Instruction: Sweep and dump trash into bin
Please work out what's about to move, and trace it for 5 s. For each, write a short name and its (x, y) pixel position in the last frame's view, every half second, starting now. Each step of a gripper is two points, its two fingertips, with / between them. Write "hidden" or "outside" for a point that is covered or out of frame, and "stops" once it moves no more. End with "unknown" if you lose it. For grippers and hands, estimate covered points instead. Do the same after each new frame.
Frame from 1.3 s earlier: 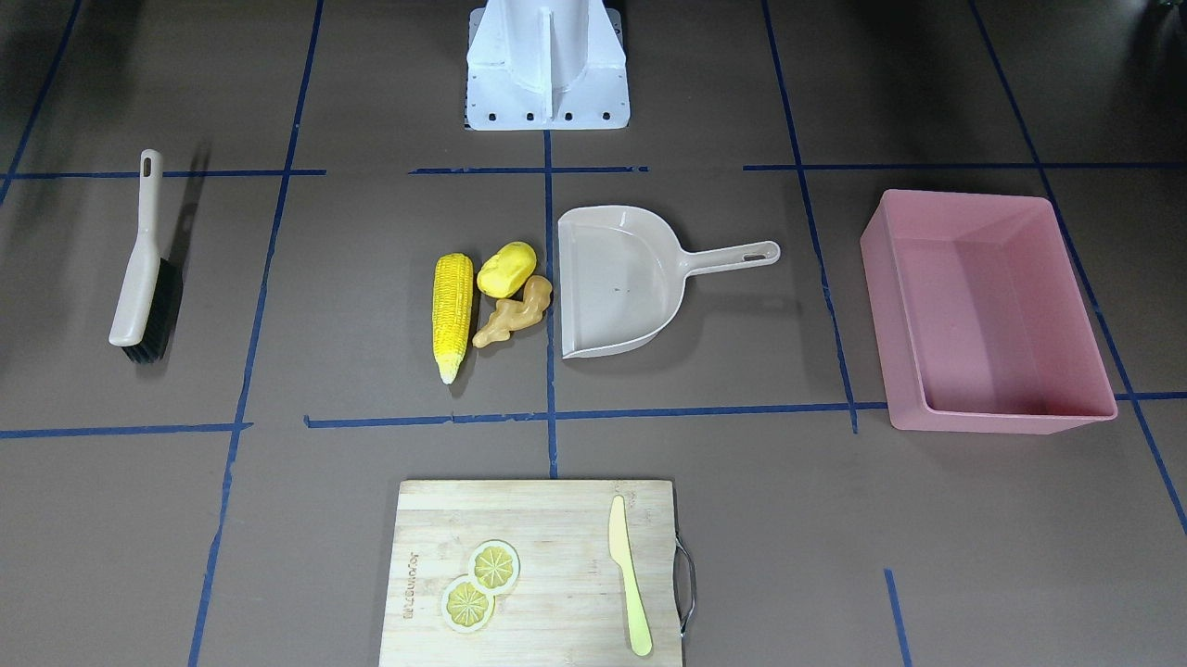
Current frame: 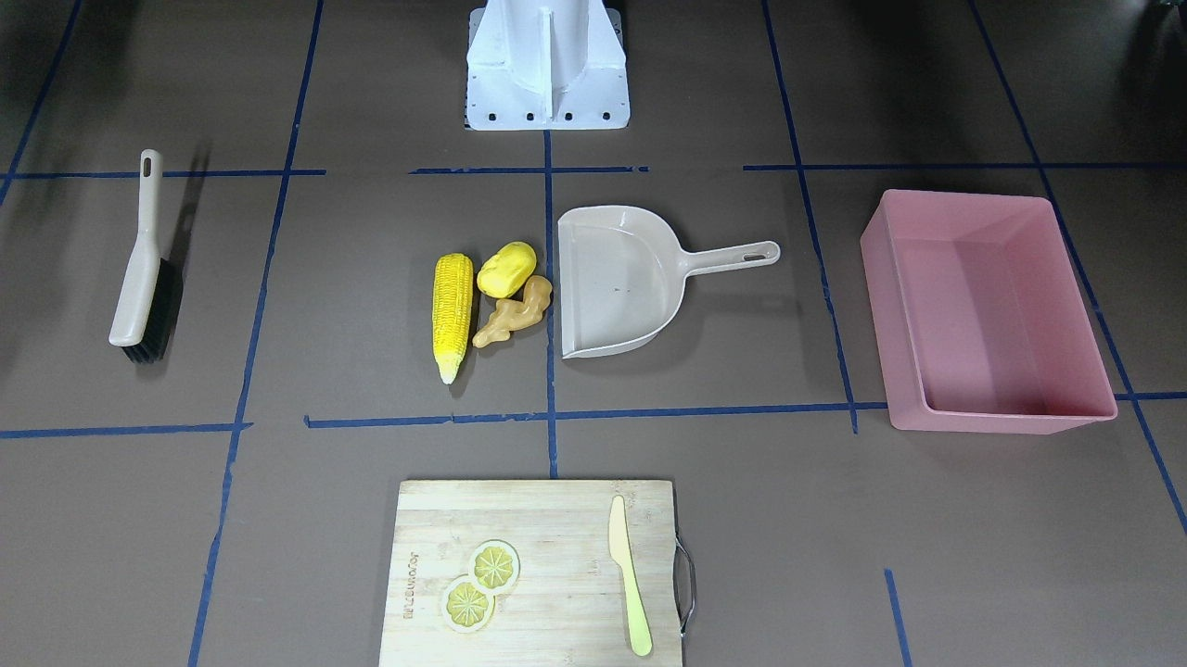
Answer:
white brush with black bristles: (145, 278) (145, 278) (145, 278) (145, 278) (145, 278) (145, 278) (145, 278) (146, 277) (179, 268) (232, 261) (285, 254)
robot's left gripper: outside (1180, 221)/(1119, 192) (1085, 258)/(1025, 211) (977, 297)/(922, 243) (918, 307)/(867, 253) (906, 305)/(855, 252) (895, 304)/(845, 250) (872, 306)/(824, 253) (826, 300)/(784, 246) (779, 286)/(755, 229) (749, 282)/(737, 225)
robot's right gripper: outside outside (17, 235)/outside (110, 213)/(48, 220) (158, 201)/(94, 201) (171, 191)/(107, 190) (185, 194)/(122, 196) (179, 202)/(139, 204) (199, 189)/(181, 192) (250, 172)/(232, 176) (308, 173)/(290, 177)

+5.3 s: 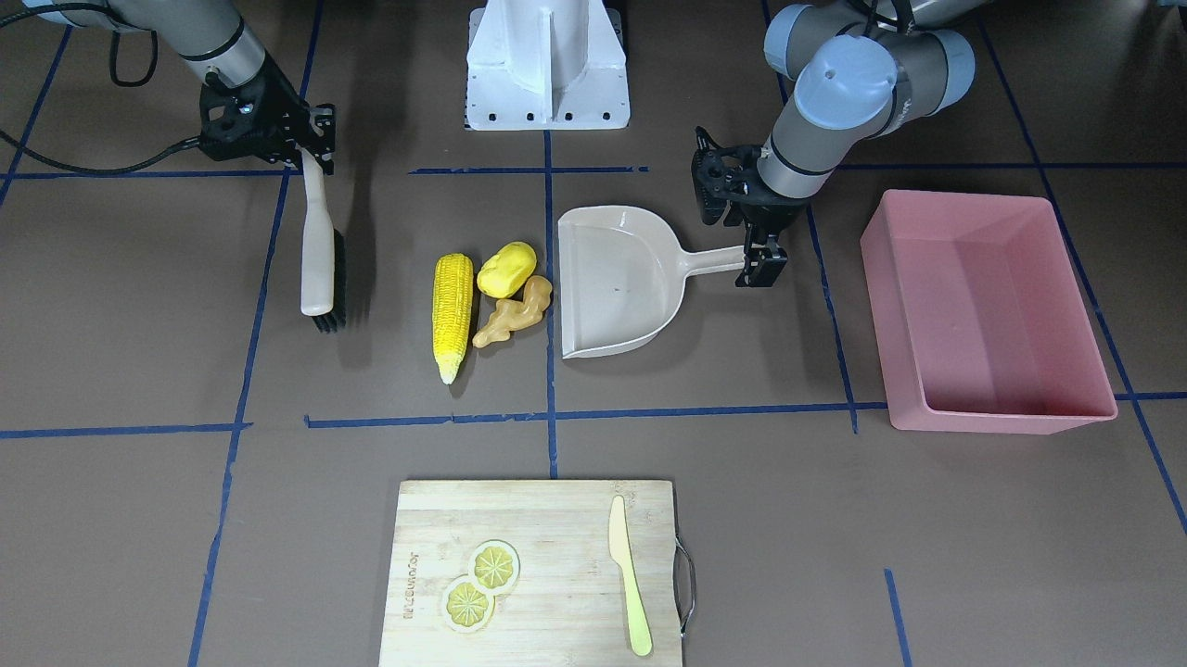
white brush with black bristles: (321, 250) (337, 247) (353, 245) (368, 243) (381, 243) (392, 246) (401, 252) (409, 258) (430, 262) (456, 265) (481, 268)
white dustpan: (632, 278) (633, 279) (634, 281) (634, 282) (633, 283) (630, 286) (624, 289) (619, 293) (607, 289) (593, 282) (578, 275)
yellow corn cob: (452, 315) (452, 315) (452, 315) (452, 315) (452, 315) (452, 315) (452, 315) (451, 315) (473, 307) (505, 295) (537, 283)
yellow toy potato: (506, 269) (506, 269) (506, 269) (506, 269) (506, 269) (506, 268) (504, 268) (503, 267) (498, 255) (491, 239) (485, 222)
tan ginger root: (514, 313) (514, 313) (514, 313) (514, 313) (514, 313) (512, 314) (510, 315) (507, 316) (524, 313) (549, 308) (574, 303)
robot's left gripper: (742, 284)/(731, 229) (738, 288)/(729, 238) (739, 294)/(733, 256) (737, 293)/(735, 275) (737, 295)/(735, 277) (736, 298)/(734, 280) (731, 298)/(729, 280) (726, 304)/(723, 287) (715, 300)/(713, 283) (704, 295)/(703, 279) (687, 286)/(685, 270)
robot's right gripper: (332, 169)/(315, 173) (358, 163)/(341, 167) (371, 163)/(354, 166) (378, 161)/(361, 165) (396, 164)/(379, 166) (407, 163)/(390, 165) (416, 174)/(400, 176) (426, 179)/(410, 181) (443, 186)/(426, 188) (470, 191)/(454, 193) (495, 187)/(478, 190)

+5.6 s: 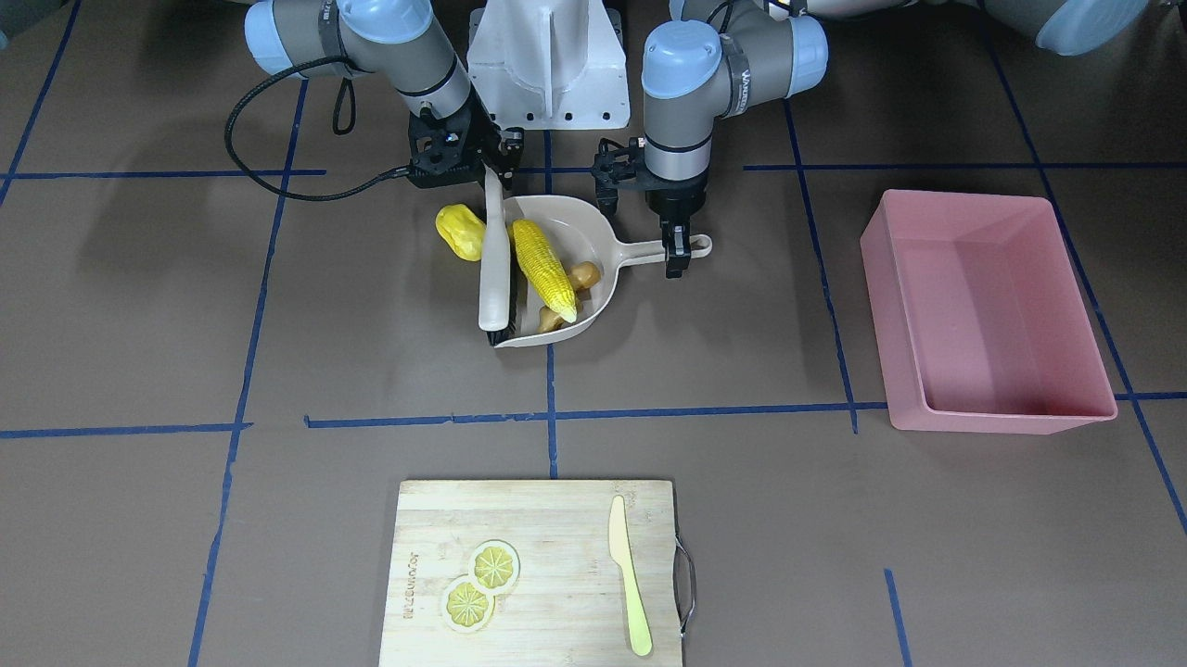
white brush with black bristles: (495, 265) (458, 258) (421, 252) (393, 243) (402, 229) (426, 219) (450, 210) (475, 200) (491, 215) (495, 218) (464, 219)
white dustpan: (566, 267) (570, 266) (574, 265) (577, 263) (580, 254) (570, 251) (561, 249) (551, 246) (546, 240) (547, 239) (553, 247)
yellow corn cob: (543, 269) (547, 267) (550, 265) (553, 261) (554, 254) (548, 250) (542, 246) (536, 243) (541, 236) (554, 235) (553, 244)
yellow toy potato: (464, 232) (464, 231) (465, 230) (466, 230) (467, 229) (482, 221) (497, 212) (512, 204) (528, 197) (532, 198) (532, 206)
tan ginger root: (568, 296) (570, 296) (573, 295) (576, 293) (578, 283) (569, 282) (560, 280) (551, 278) (549, 271) (550, 272) (557, 280)
robot's right gripper: (508, 182)/(492, 185) (492, 187)/(475, 189) (431, 178)/(414, 179) (413, 154)/(396, 155) (421, 141)/(405, 142) (432, 127)/(415, 128) (461, 112)/(445, 113) (493, 120)/(478, 122) (513, 137)/(497, 139) (520, 138)/(503, 140) (489, 124)/(471, 125)

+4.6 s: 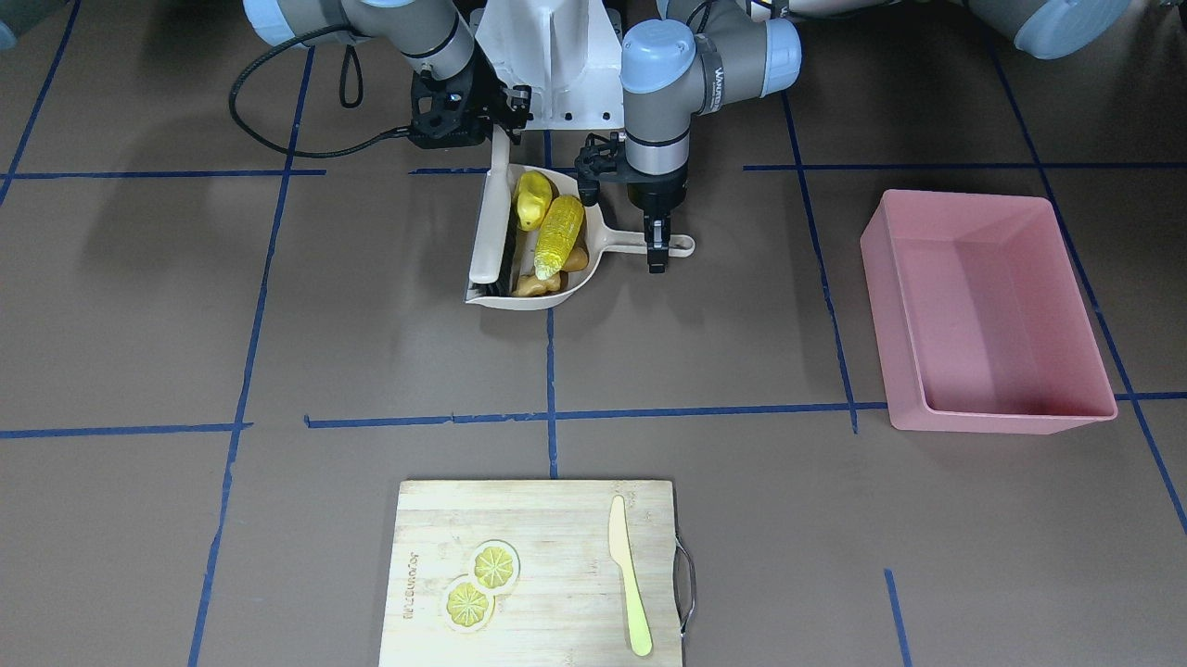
white brush with black bristles: (495, 219) (454, 219) (411, 220) (332, 242) (253, 265) (204, 280) (190, 287) (189, 290) stops
white dustpan: (547, 239) (555, 249) (564, 260) (628, 275) (692, 291) (825, 301) (979, 305) (1065, 308) (1151, 310) (1185, 309) (1185, 306)
yellow corn cob: (558, 235) (552, 248) (548, 260) (615, 275) (681, 289) (815, 298) (964, 299) (1038, 297) (1112, 295) (1092, 300) (1006, 310)
yellow toy potato: (532, 198) (532, 209) (534, 219) (592, 229) (651, 240) (777, 247) (925, 250) (1003, 251) (1082, 252) (1050, 278) (940, 324)
tan ginger root: (551, 272) (559, 283) (570, 293) (642, 310) (714, 327) (852, 338) (1003, 344) (1079, 352) (1155, 360) (1119, 364) (1004, 367)
robot's left gripper: (658, 273)/(658, 258) (663, 278)/(662, 262) (673, 282)/(670, 265) (690, 289)/(684, 272) (776, 290)/(765, 271) (949, 289)/(932, 269) (1155, 293)/(1134, 272) outside outside outside outside
robot's right gripper: (517, 137)/(501, 138) (474, 122)/(457, 123) (451, 123)/(434, 123) (403, 144)/(386, 143) (304, 174)/(286, 174) (246, 186)/(228, 186) (236, 194)/(217, 194) stops

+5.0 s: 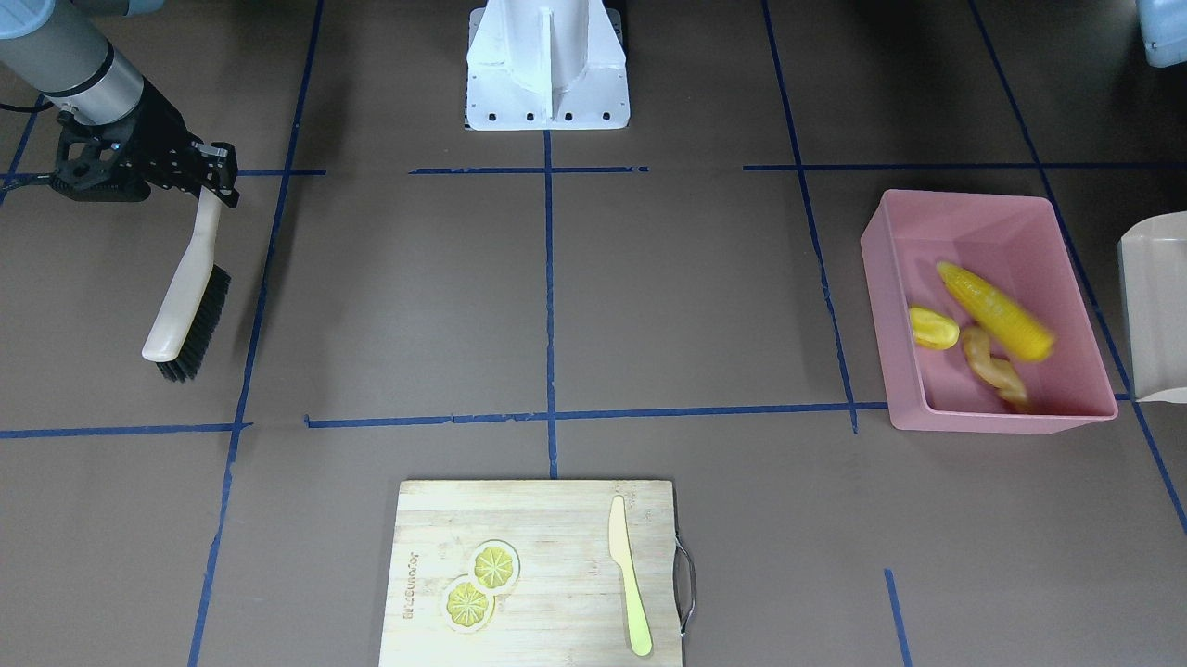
white brush with black bristles: (191, 296) (188, 297) (184, 298) (182, 301) (180, 305) (173, 304) (150, 290) (126, 275) (111, 265) (105, 261) (99, 257)
white dustpan: (1185, 306) (1013, 302) (839, 297) (750, 287) (690, 275) (644, 266) stops
tan ginger root: (992, 367) (994, 379) (996, 392) stops
robot's left gripper: outside outside (1015, 330)/(1006, 308) (816, 295)/(813, 275) (766, 274)/(763, 256) (754, 272)/(751, 255) (756, 276)/(752, 254) (832, 299)/(808, 249) (970, 318)/(919, 265) (987, 317)/(933, 266) (988, 317)/(933, 266)
robot's right gripper: (237, 202)/(218, 202) (234, 201)/(215, 201) (231, 204)/(212, 204) (227, 209)/(209, 209) (223, 213)/(204, 214) (222, 214)/(203, 215) (221, 213)/(202, 213) (181, 195)/(162, 195) (131, 177)/(115, 178) stops

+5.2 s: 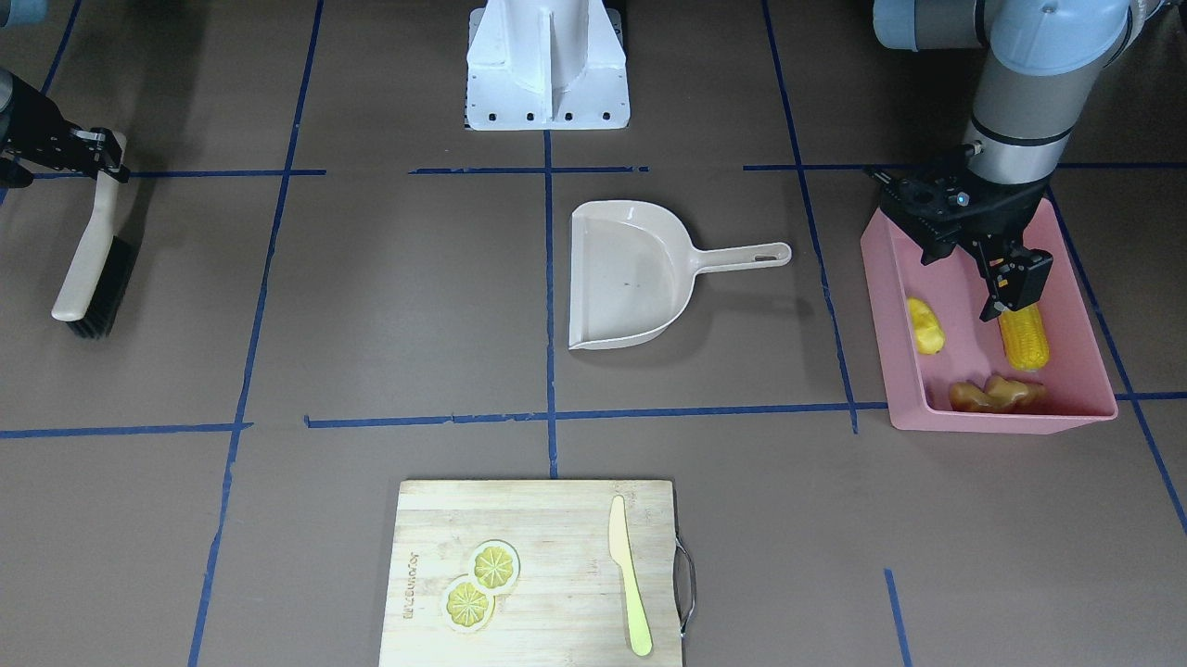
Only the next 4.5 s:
robot's left gripper: (988, 317)/(933, 266) (1004, 318)/(946, 267) (1163, 316)/(1081, 271) outside outside stops
robot's right gripper: (126, 178)/(106, 178) (129, 173)/(76, 176) (49, 181)/outside outside outside outside outside outside stops

